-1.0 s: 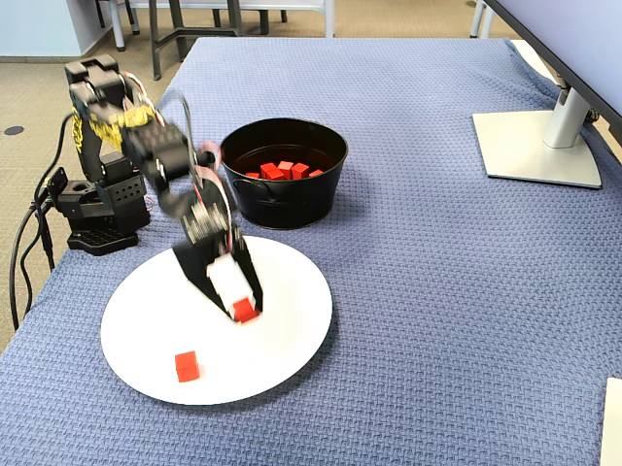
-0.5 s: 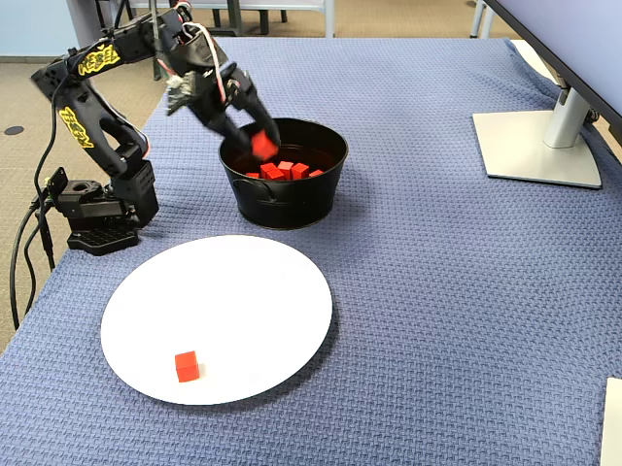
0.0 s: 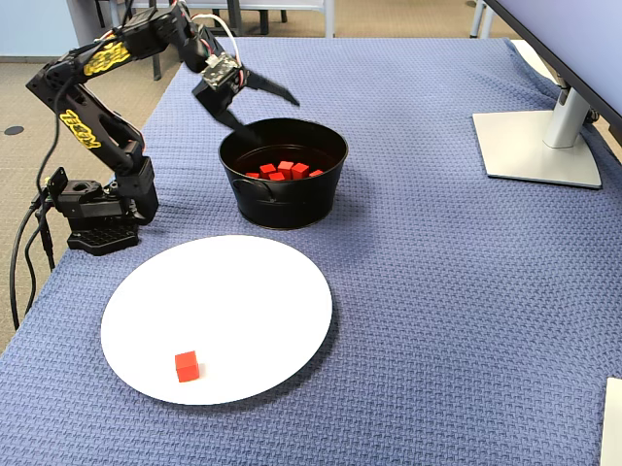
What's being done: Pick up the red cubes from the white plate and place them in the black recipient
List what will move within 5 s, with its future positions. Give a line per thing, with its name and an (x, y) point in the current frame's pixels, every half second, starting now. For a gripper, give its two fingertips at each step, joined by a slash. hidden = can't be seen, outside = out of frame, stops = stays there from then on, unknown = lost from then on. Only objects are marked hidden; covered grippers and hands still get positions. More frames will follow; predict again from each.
red cube: (187, 366) (187, 366) (187, 366) (184, 366) (174, 365) (176, 363) (206, 304) (253, 207) (262, 183) (265, 173) (265, 173)
gripper: (268, 140)/(294, 116) (205, 289)/(241, 272) (156, 366)/(196, 352) (154, 390)/(189, 378) (162, 388)/(172, 385) (166, 381)/(184, 374) (190, 345)/(193, 343) (275, 166)/(277, 163) (278, 143)/(307, 121) (244, 182)/(252, 178) (214, 208)/(214, 208)

